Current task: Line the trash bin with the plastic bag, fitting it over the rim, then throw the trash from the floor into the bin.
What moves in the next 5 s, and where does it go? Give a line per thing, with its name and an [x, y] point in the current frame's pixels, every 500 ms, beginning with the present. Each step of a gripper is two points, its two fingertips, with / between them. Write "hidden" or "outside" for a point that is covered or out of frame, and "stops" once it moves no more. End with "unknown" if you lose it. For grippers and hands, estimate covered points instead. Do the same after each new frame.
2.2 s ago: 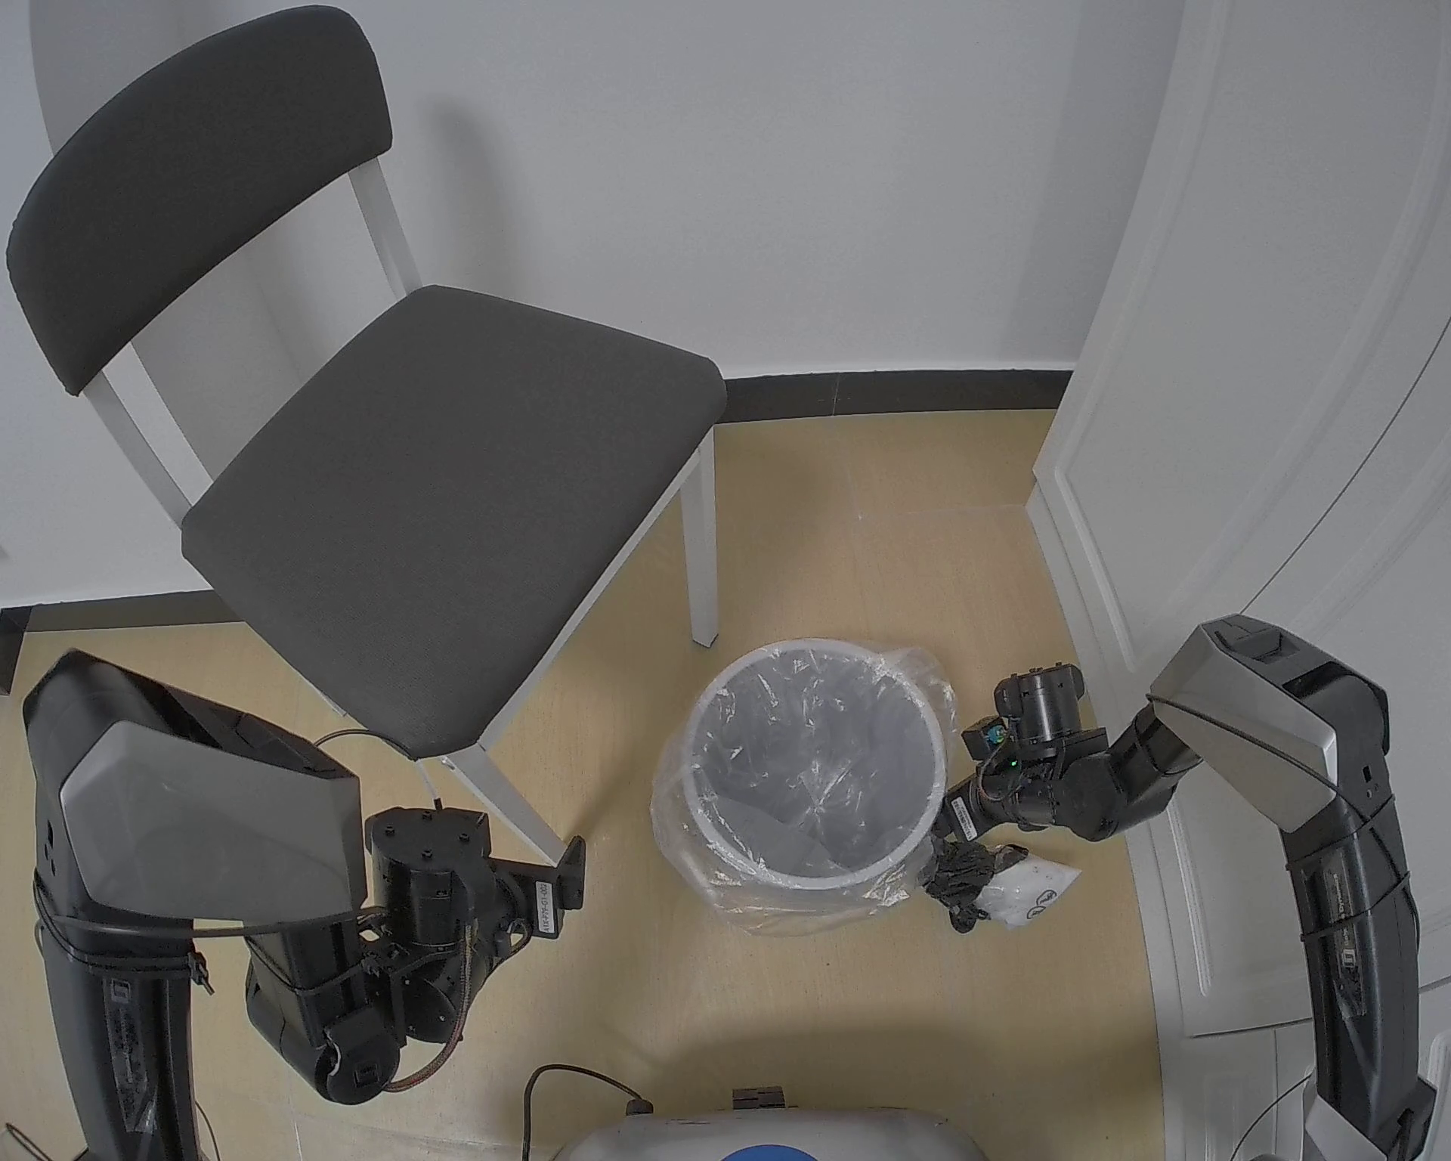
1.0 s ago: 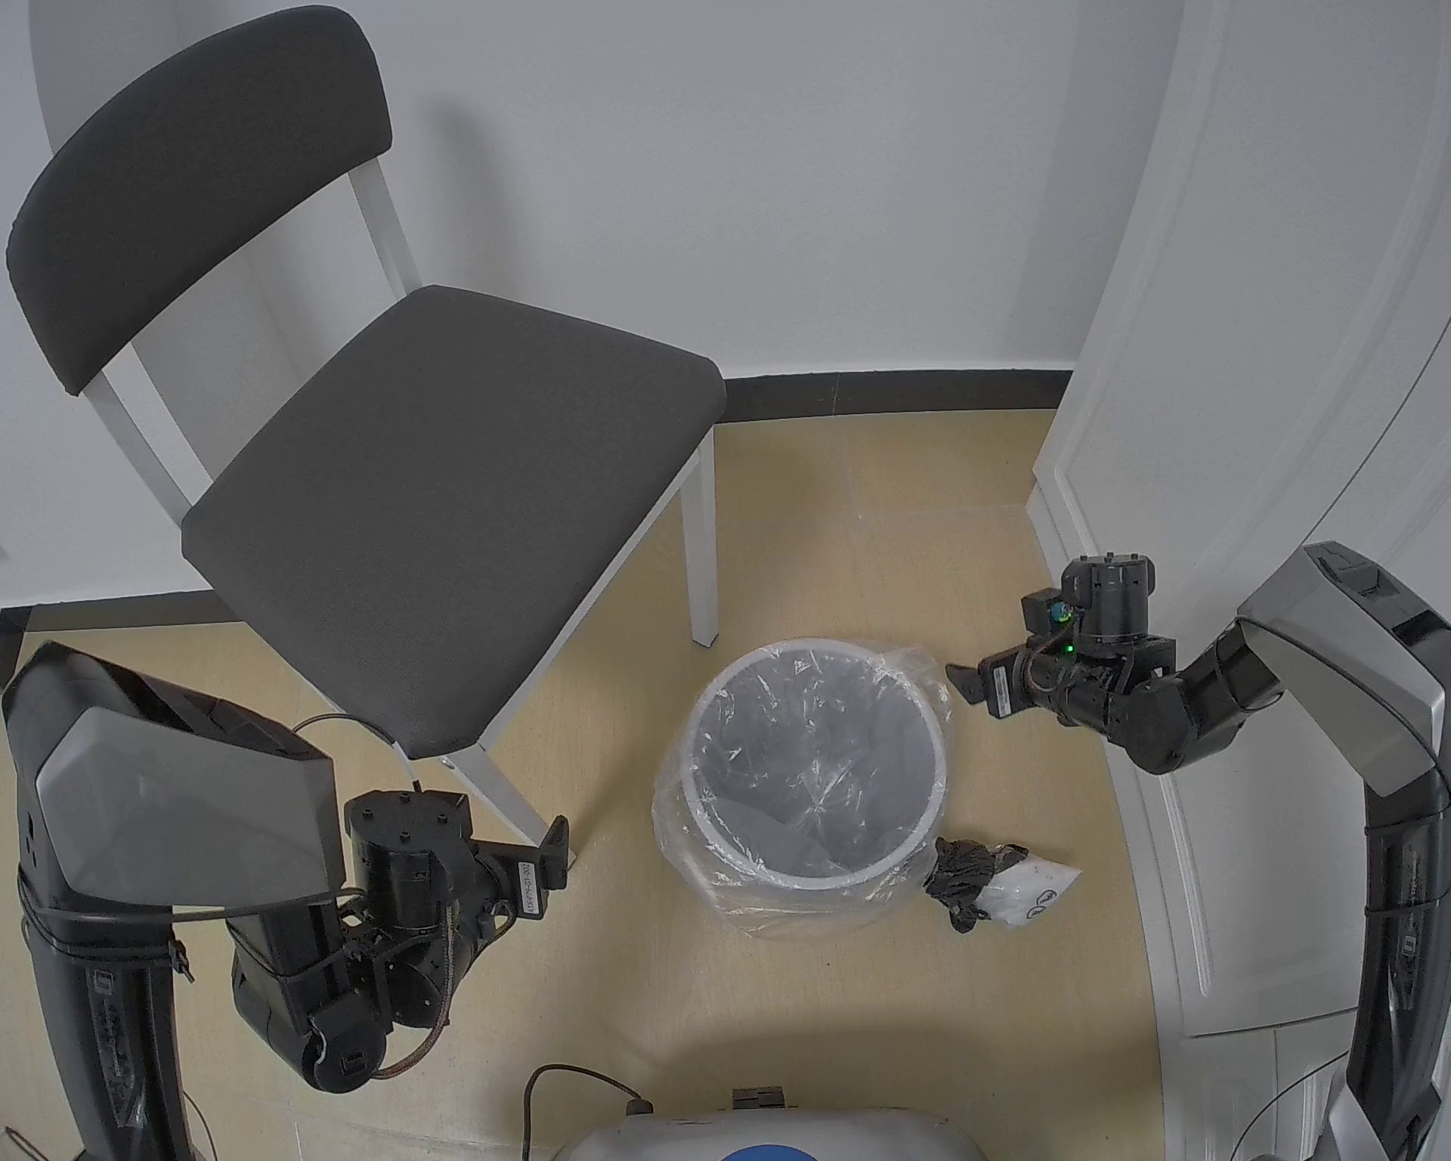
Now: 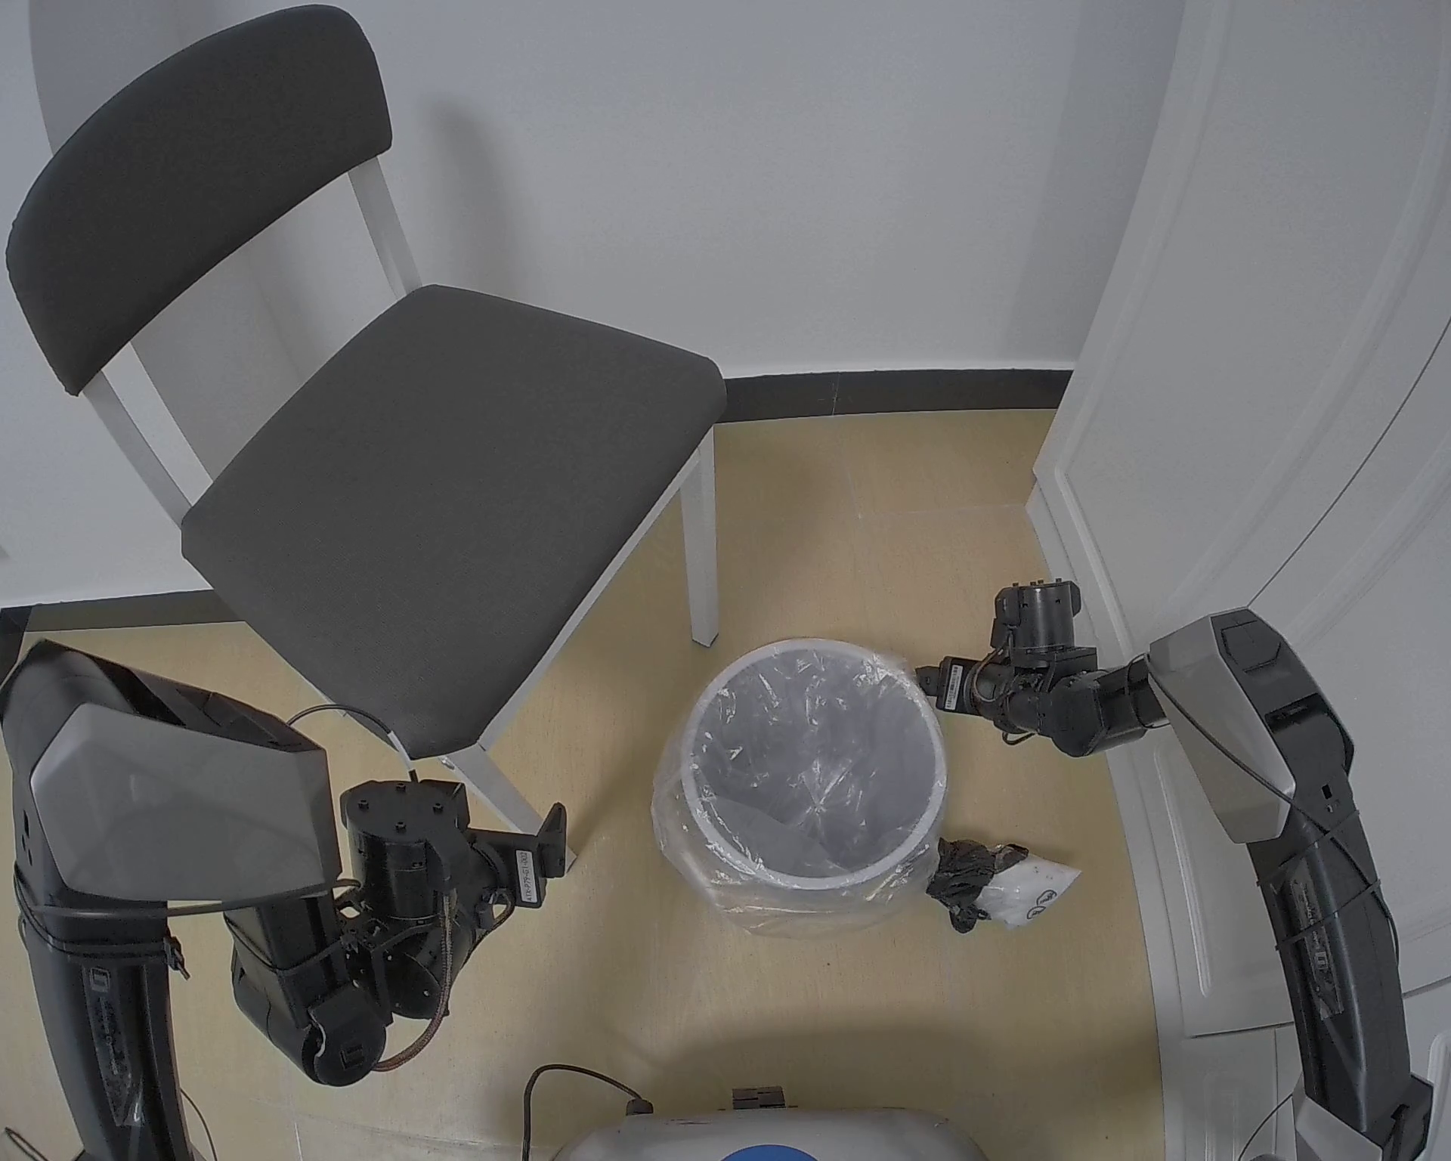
white round trash bin: [814, 773] [814, 773] [814, 773] [814, 773] [820, 771] [828, 767] [828, 768] [840, 760] stops
clear plastic bag: [803, 785] [803, 786] [803, 787] [804, 787] [814, 785] [825, 783] stops
robot's left gripper: [439, 802]/[556, 814] [445, 802]/[561, 813] [545, 813]/[666, 844] [577, 802]/[677, 856] [590, 773]/[675, 828] [614, 731]/[695, 786] [627, 756]/[703, 813] [634, 748]/[721, 791] [611, 798]/[699, 851] [646, 805]/[746, 873] [676, 749]/[808, 820]
robot's right gripper: [917, 677]/[994, 688] [910, 719]/[985, 727] [923, 717]/[993, 731] [930, 714]/[998, 732] [931, 712]/[999, 731] [931, 718]/[999, 736] [928, 724]/[996, 741] [929, 727]/[997, 744] [934, 730]/[1002, 748] [941, 737]/[1007, 756] [954, 739]/[1019, 759]

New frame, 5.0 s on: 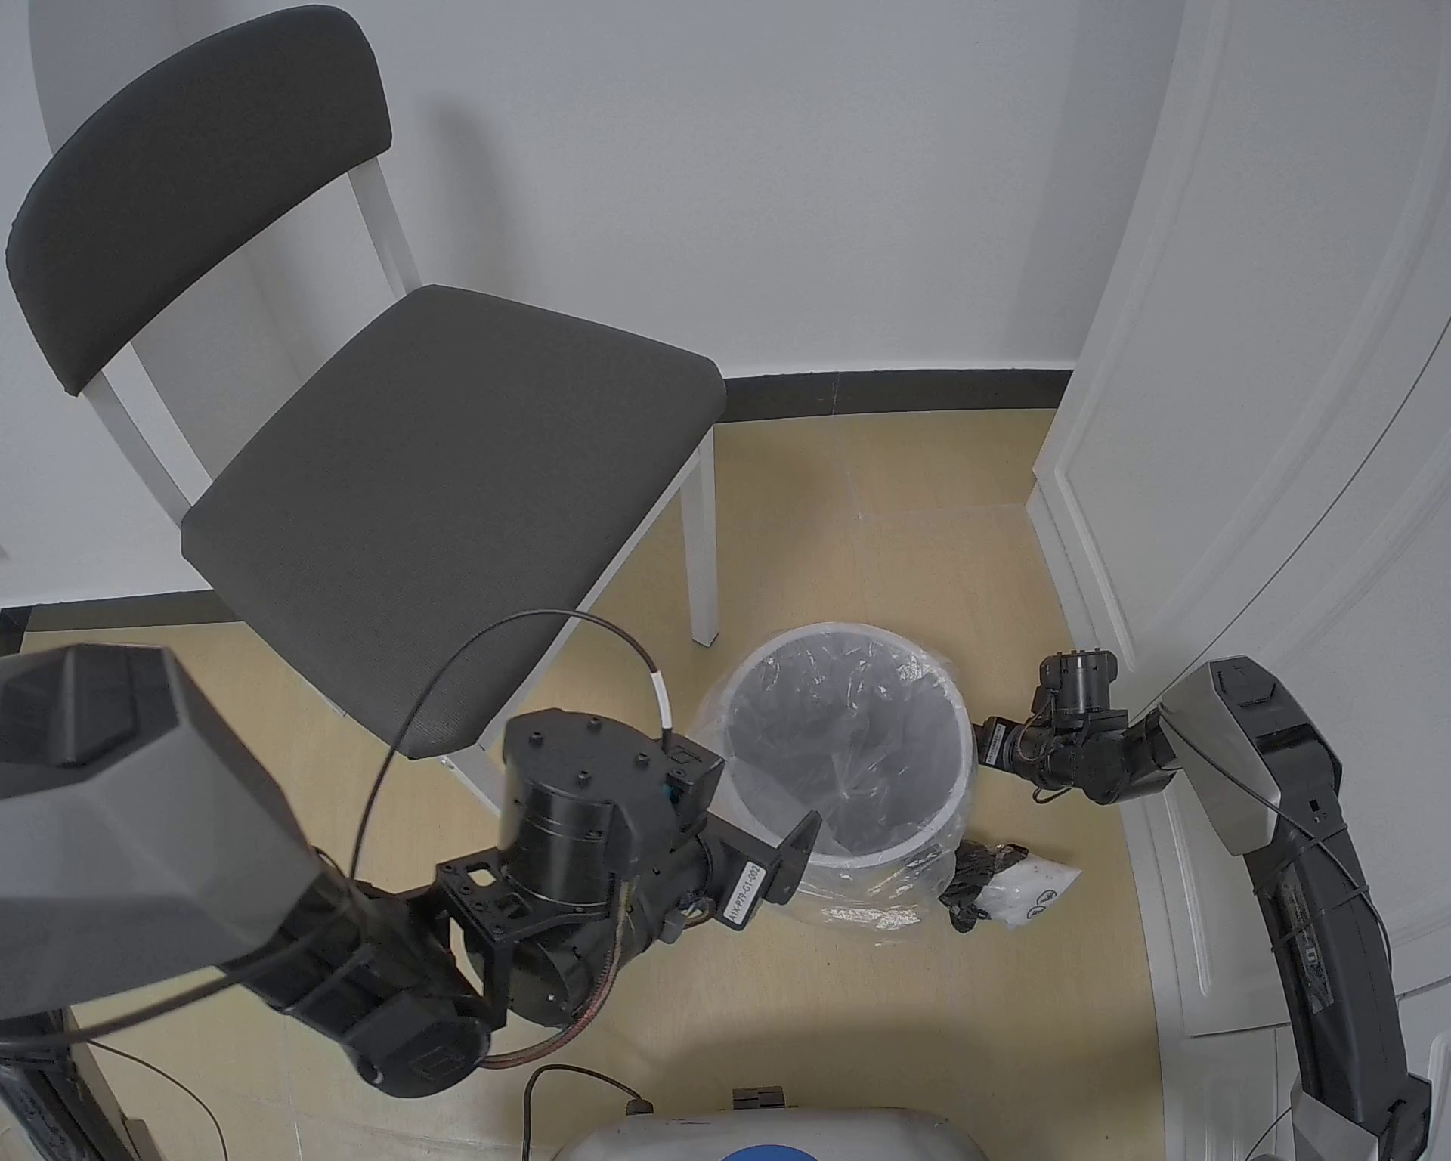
robot's left gripper: [676, 749]/[808, 820] [466, 609]/[618, 643] [310, 643]/[447, 663] [255, 673]/[370, 721] [261, 720]/[370, 797] [287, 750]/[410, 835] [273, 789]/[399, 887] [267, 795]/[392, 889] [283, 816]/[405, 913] [308, 856]/[426, 960] [325, 886]/[441, 992]
robot's right gripper: [954, 739]/[1019, 759] [969, 732]/[1033, 756] [1037, 703]/[1102, 723] [1105, 707]/[1180, 717] [1065, 774]/[1142, 775] [1033, 819]/[1107, 819] [1010, 835]/[1069, 801] [1041, 824]/[1077, 769] [1025, 821]/[1058, 767] [984, 845]/[1042, 831] [955, 886]/[1032, 883]

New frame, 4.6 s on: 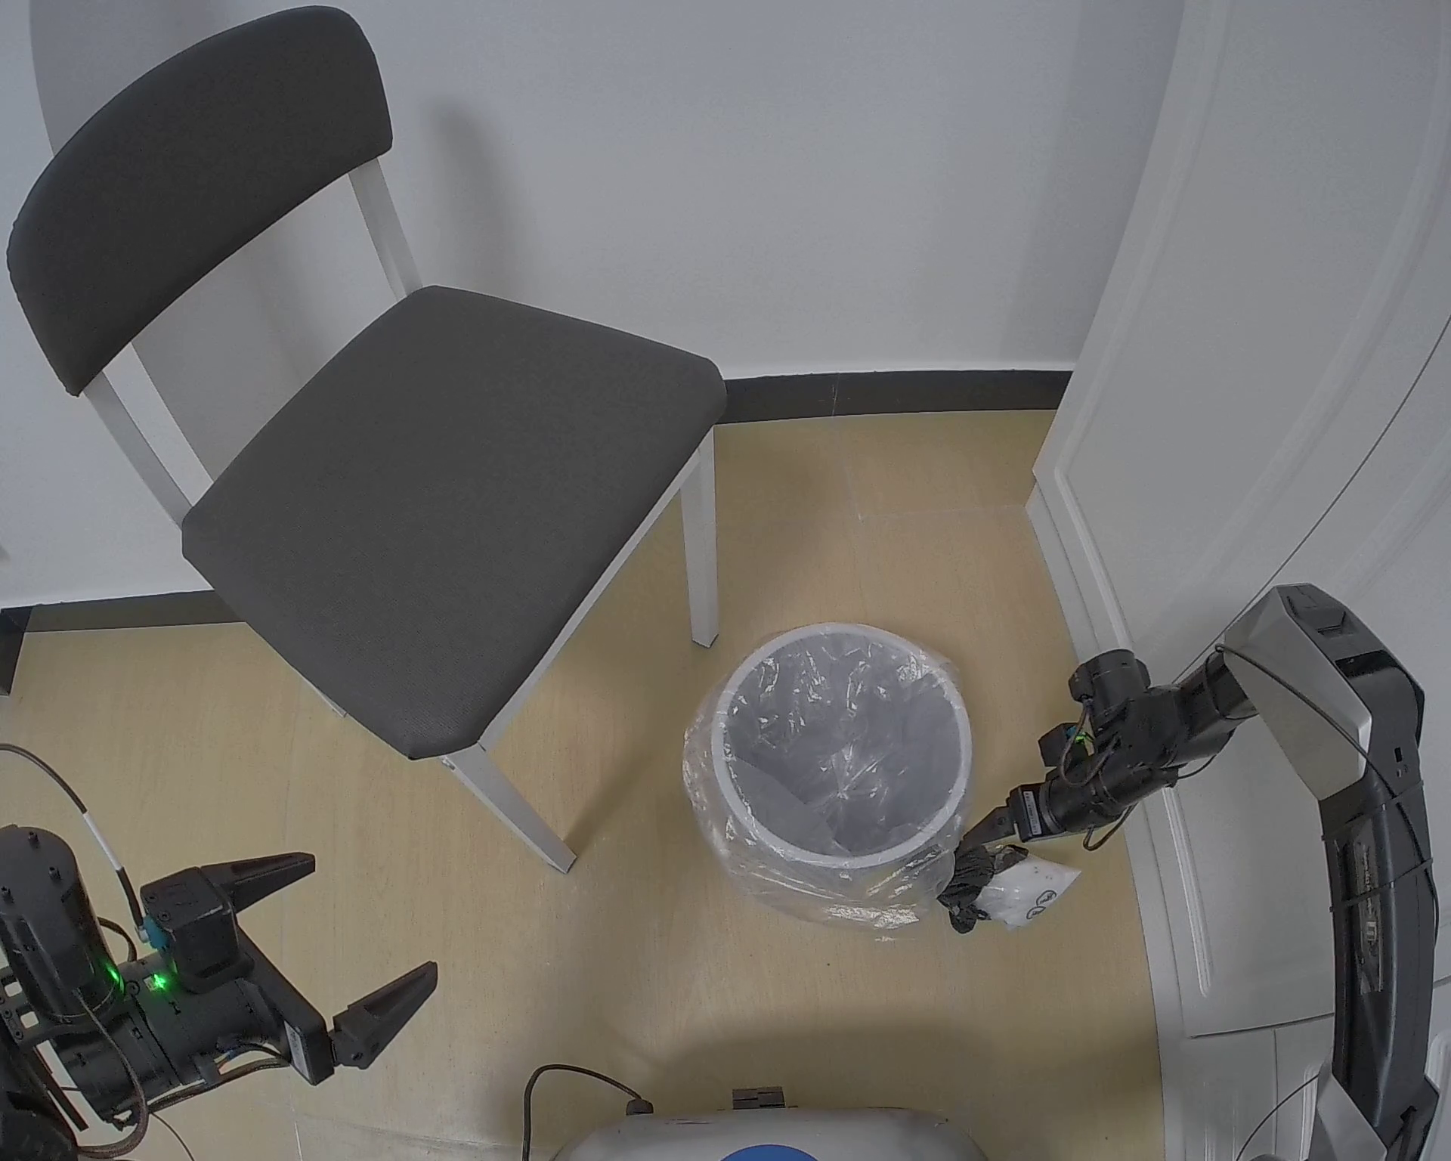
white round trash bin: [841, 757] [841, 757] [839, 755] [828, 736] [825, 739] [799, 739] [787, 739] stops
clear plastic bag: [832, 776] [832, 776] [828, 771] [819, 749] [816, 753] [791, 753] stops
robot's left gripper: [313, 864]/[430, 969] [330, 890]/[445, 998] [342, 905]/[456, 1016] [347, 907]/[461, 1020] [341, 901]/[456, 1015] [340, 901]/[455, 1014] [339, 904]/[454, 1017] [266, 870]/[382, 951] stops
robot's right gripper: [971, 844]/[1038, 835] [954, 878]/[1033, 878] [942, 807]/[1017, 831] [944, 716]/[1010, 754] [941, 749]/[1011, 762] [904, 745]/[976, 753] [995, 756]/[1064, 736] [996, 805]/[1058, 753] [987, 842]/[1031, 762] [941, 841]/[976, 757] [912, 831]/[942, 756]

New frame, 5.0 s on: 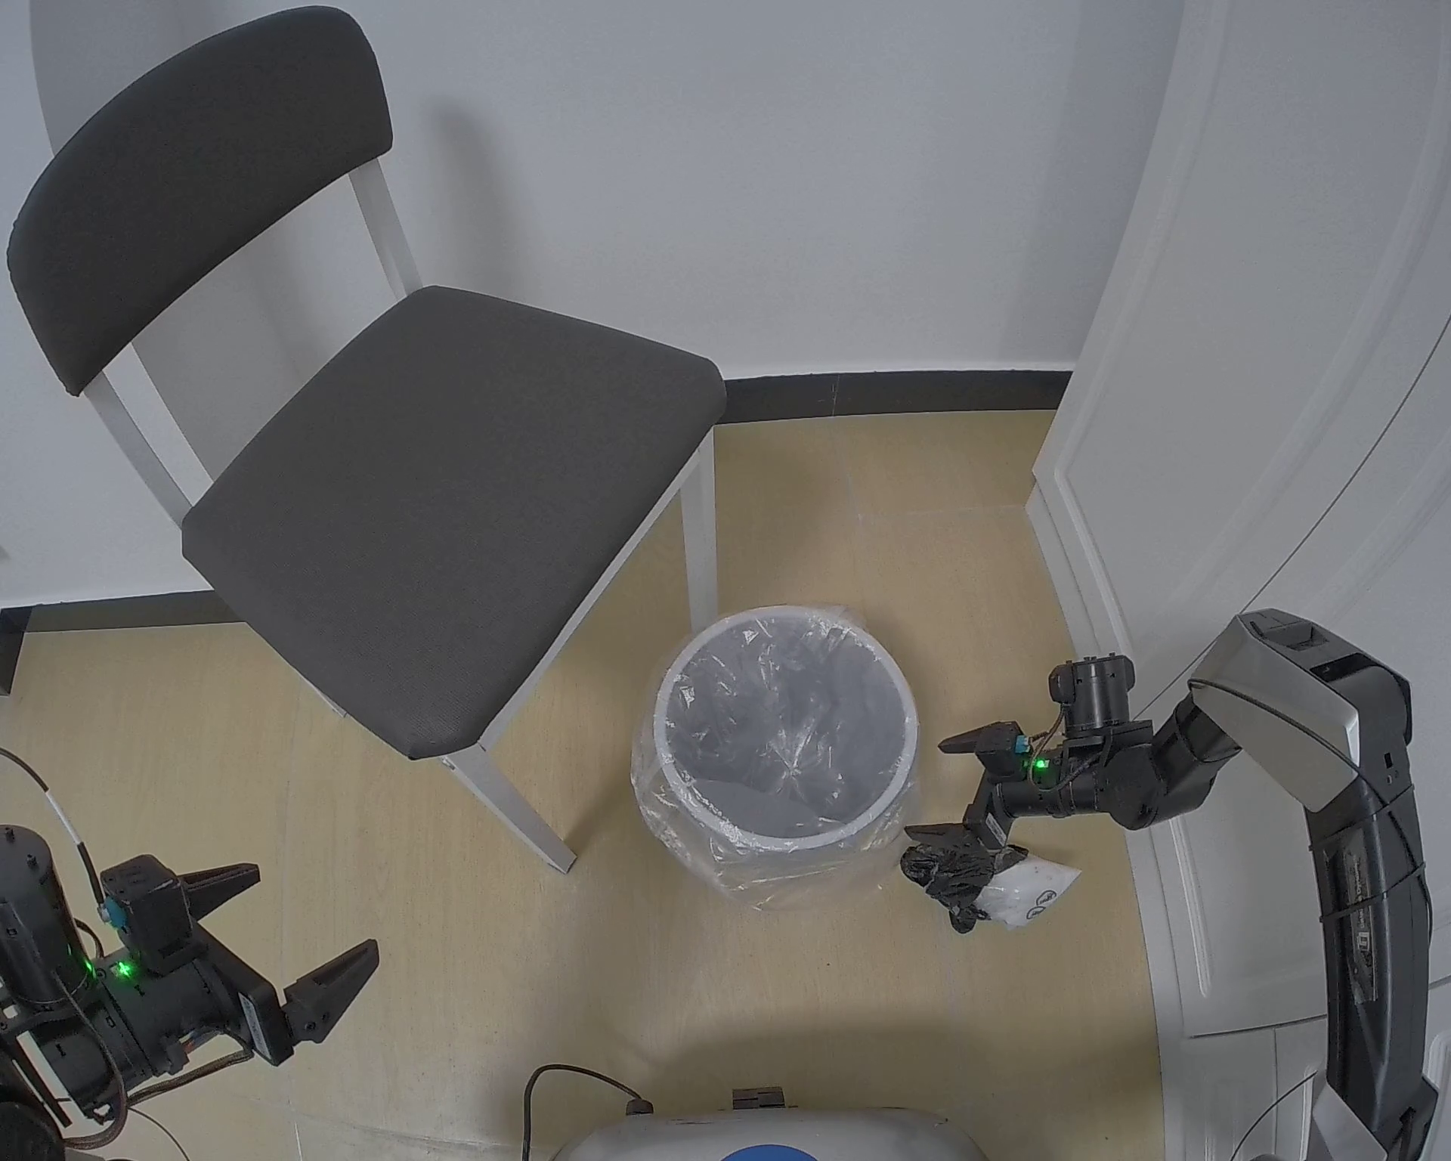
crumpled black and white trash: [989, 882] [989, 882] [989, 882] [989, 882] [989, 882] [988, 883] [988, 883] [1003, 843] [1017, 802] [1033, 752] [1047, 638]
robot's left gripper: [257, 874]/[371, 948] [260, 875]/[374, 948] [262, 879]/[377, 952] [264, 883]/[378, 955] [263, 887]/[377, 957] [273, 894]/[386, 960] [281, 899]/[394, 967] [278, 887]/[391, 955] [276, 885]/[389, 952] [252, 864]/[366, 937] [253, 858]/[368, 942]
robot's right gripper: [912, 831]/[943, 753] [919, 792]/[921, 788] [909, 790]/[910, 786] [909, 829]/[939, 760] [945, 788]/[978, 727] [948, 866]/[979, 814] [943, 877]/[972, 828] [957, 851]/[959, 848] [985, 797]/[986, 795] [1037, 722]/[1038, 719] [1091, 597]/[1093, 594]

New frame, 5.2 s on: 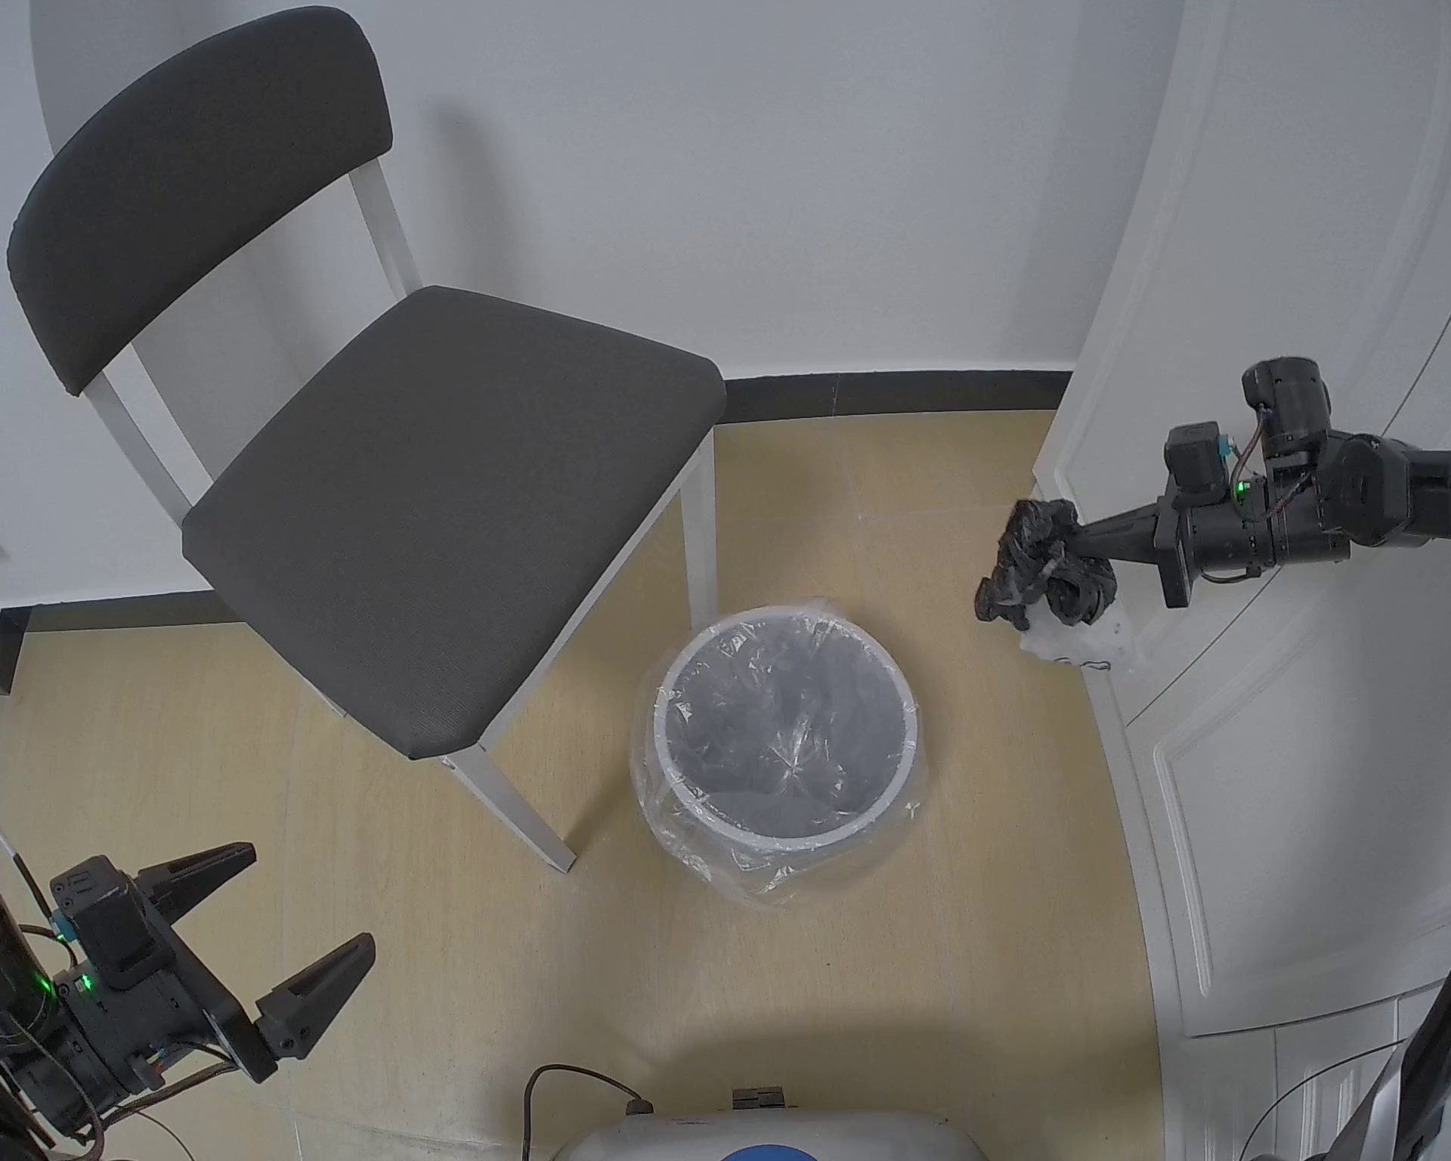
crumpled black and white trash: [1054, 585] [968, 558] [909, 595] [849, 631] [818, 672] [807, 714] [800, 723] [788, 705] [790, 723] [789, 739] [782, 742]
robot's right gripper: [1071, 546]/[1072, 543] [974, 503]/[977, 498] [931, 466]/[934, 463] [873, 494]/[877, 491] [799, 664]/[803, 662] [816, 682]/[820, 680] [807, 692]/[810, 690] [789, 657]/[791, 656] [802, 695]/[805, 694] [807, 708]/[827, 698] [788, 697]/[848, 665]

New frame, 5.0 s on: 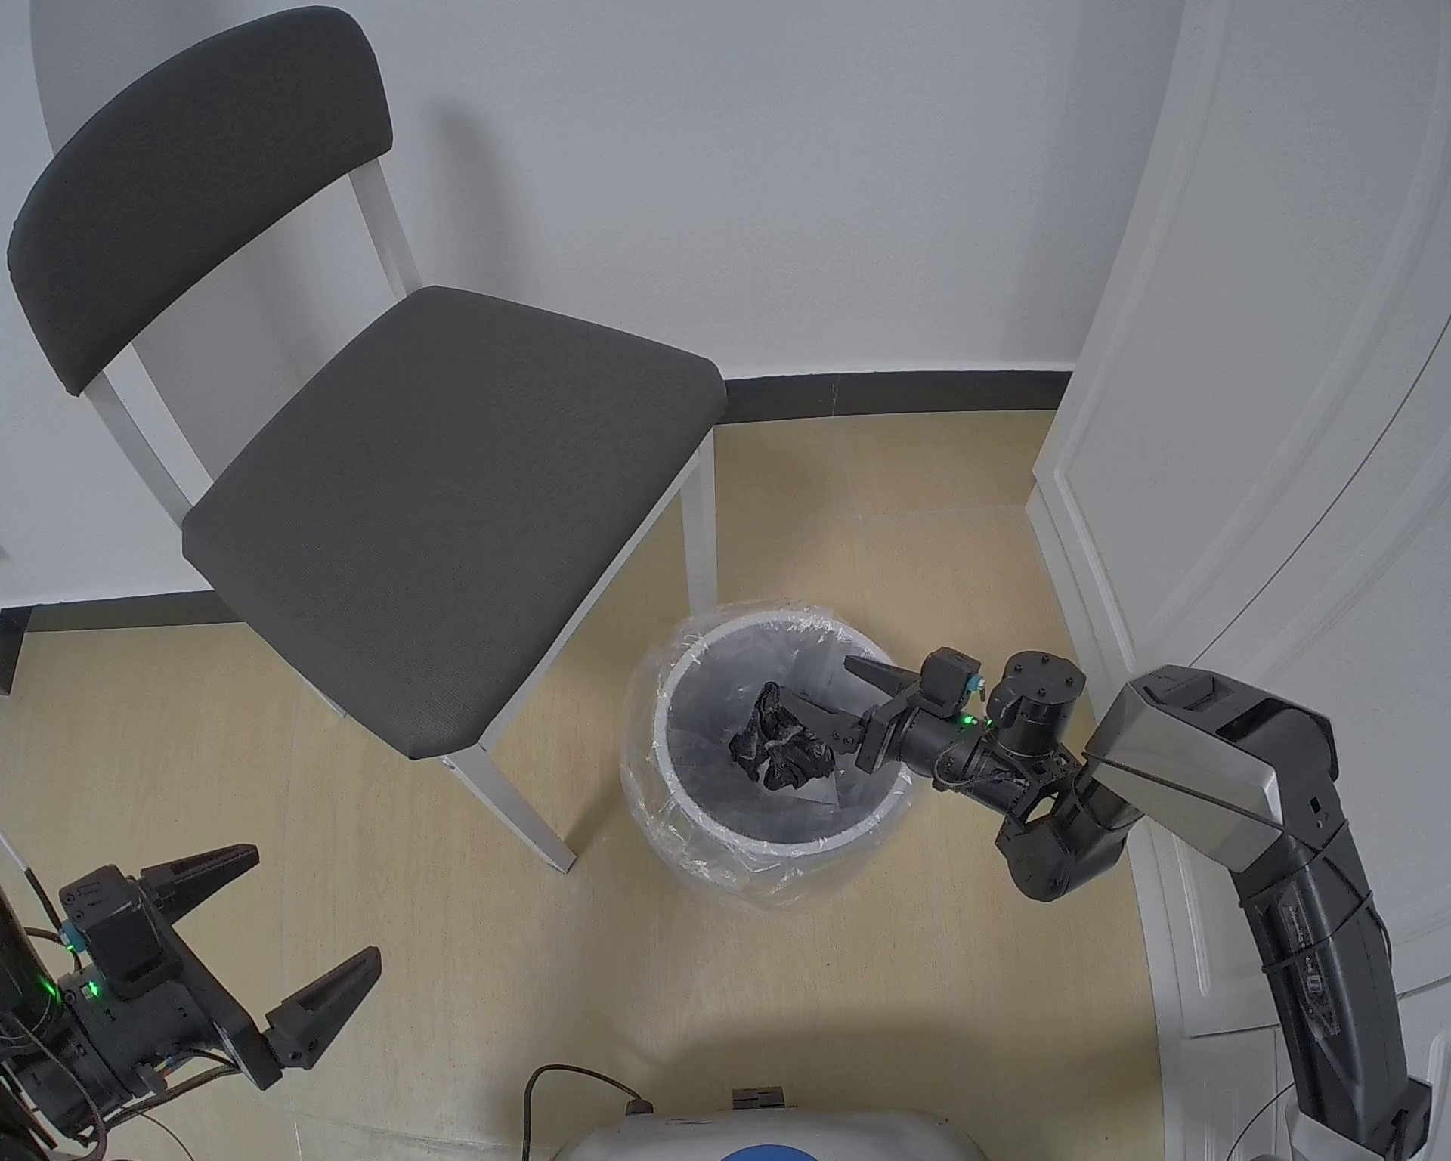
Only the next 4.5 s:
robot's left gripper: [254, 854]/[372, 954] [254, 854]/[372, 954] [197, 772]/[313, 827] [88, 627]/[196, 646] outside/[32, 679] outside [0, 899]/[96, 989] [66, 966]/[166, 1024] [52, 967]/[149, 1010] [62, 972]/[165, 1024]
robot's right gripper: [788, 697]/[848, 665] [831, 659]/[896, 626] [992, 627]/[1085, 619] [1224, 531]/[1316, 532] outside outside [1410, 927]/outside [1349, 991]/[1432, 924] stops

